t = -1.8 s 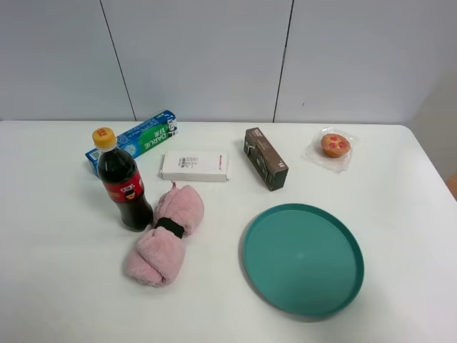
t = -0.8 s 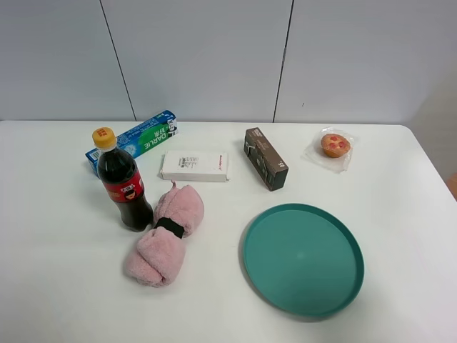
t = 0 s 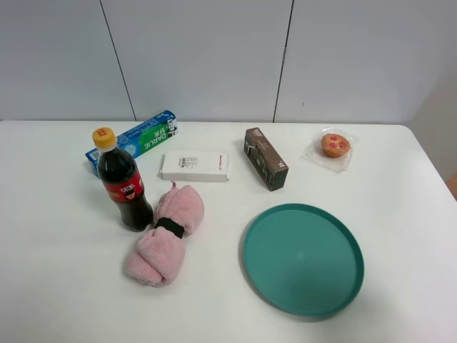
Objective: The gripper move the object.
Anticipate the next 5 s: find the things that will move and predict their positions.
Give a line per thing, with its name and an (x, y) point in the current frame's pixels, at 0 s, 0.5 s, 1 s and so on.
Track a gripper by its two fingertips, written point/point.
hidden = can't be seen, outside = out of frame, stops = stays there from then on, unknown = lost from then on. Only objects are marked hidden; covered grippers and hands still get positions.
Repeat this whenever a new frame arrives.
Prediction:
black robot gripper: outside outside (406, 169)/(456, 164) (351, 150)/(415, 139) (320, 153)/(372, 137) (299, 161)/(346, 146) (279, 167)/(321, 153) (258, 173)/(297, 159) (255, 172)/(287, 161) (258, 169)/(280, 161) (262, 165)/(279, 158)

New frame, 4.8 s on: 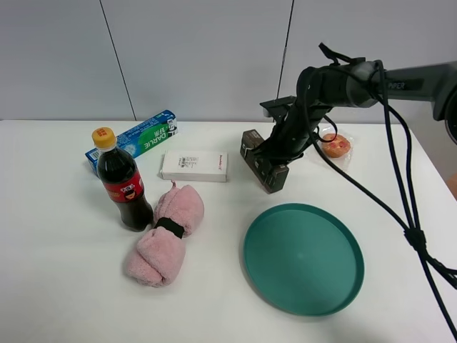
long dark brown box: (264, 161) (273, 154) (279, 153) (290, 172) (302, 198) (311, 224) (308, 224) (307, 226) (305, 236) (301, 241) (298, 240)
black robot gripper: (259, 168)/(276, 161) (267, 161)/(285, 154) (274, 160)/(292, 152) (284, 179)/(303, 171) (295, 205)/(315, 196) (304, 231)/(325, 221) (301, 232)/(322, 222) (300, 233)/(321, 223) (297, 243)/(318, 233) (293, 248)/(315, 238) (287, 250)/(318, 237)

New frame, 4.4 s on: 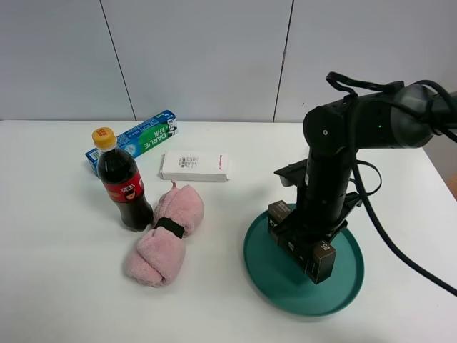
black robot gripper: (294, 248)/(314, 239) (288, 250)/(317, 237) (281, 252)/(321, 235) (274, 238)/(320, 224) (294, 221)/(347, 204) (309, 190)/(376, 172) (357, 156)/(433, 142) outside outside outside outside

